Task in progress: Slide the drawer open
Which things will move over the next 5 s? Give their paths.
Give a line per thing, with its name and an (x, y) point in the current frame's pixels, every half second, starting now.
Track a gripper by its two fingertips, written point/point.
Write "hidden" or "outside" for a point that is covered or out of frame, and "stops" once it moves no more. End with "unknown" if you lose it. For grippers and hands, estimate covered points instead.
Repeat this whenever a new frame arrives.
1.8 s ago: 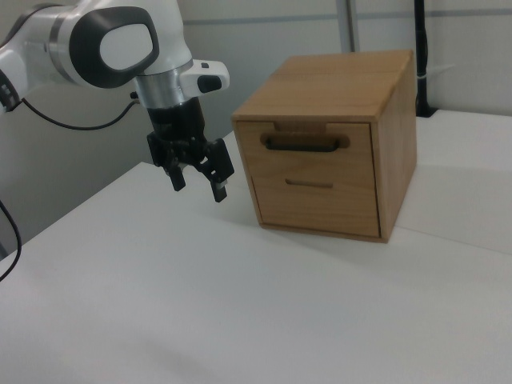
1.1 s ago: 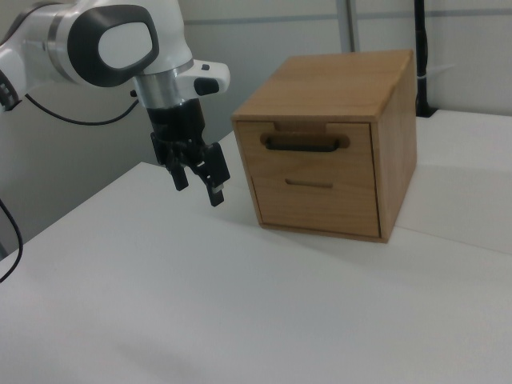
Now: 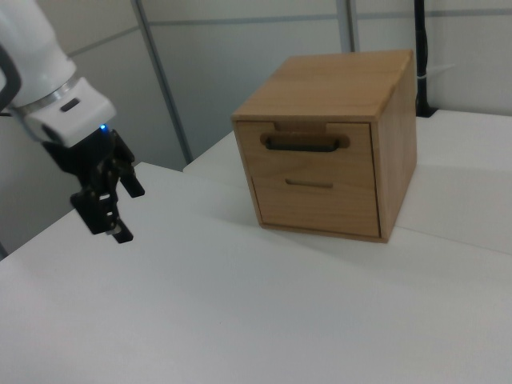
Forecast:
wooden drawer with black handle: (310, 147) (310, 147) (310, 147) (310, 147) (310, 147) (310, 147) (310, 147) (310, 147) (310, 147) (307, 151) (303, 157)
gripper: (128, 238)/(139, 197) (129, 265)/(147, 217) (189, 250)/(204, 201) (250, 208)/(260, 163) (288, 175)/(296, 134) (286, 169)/(288, 133) (286, 160)/(287, 134) (290, 152)/(291, 136) (290, 158)/(290, 145) (290, 153)/(290, 146) (283, 164)/(283, 157)

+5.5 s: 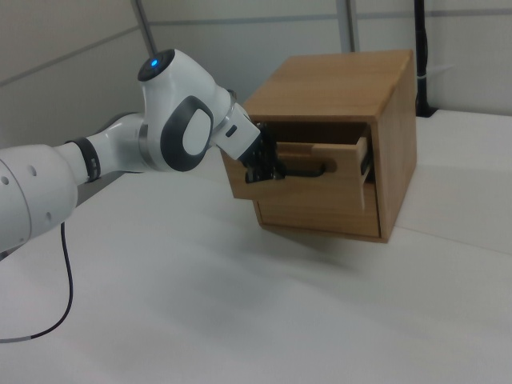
wooden drawer with black handle: (300, 163) (288, 180) (279, 194) stops
gripper: (282, 178)/(283, 171) (261, 206)/(264, 200) (243, 227)/(246, 221) (247, 211)/(249, 203) (204, 220)/(196, 201) (205, 218)/(174, 209) (225, 197)/(190, 193) (224, 195)/(189, 189) (223, 194)/(187, 188) (214, 197)/(178, 190) (212, 197)/(176, 189)

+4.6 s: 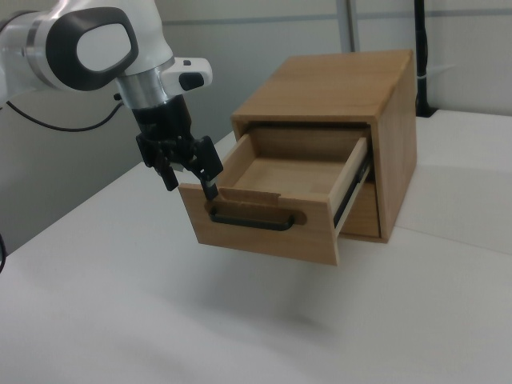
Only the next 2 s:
gripper: (213, 197)/(177, 189) (212, 197)/(176, 189) (211, 199)/(175, 191) (220, 206)/(184, 196) (229, 211)/(193, 199)

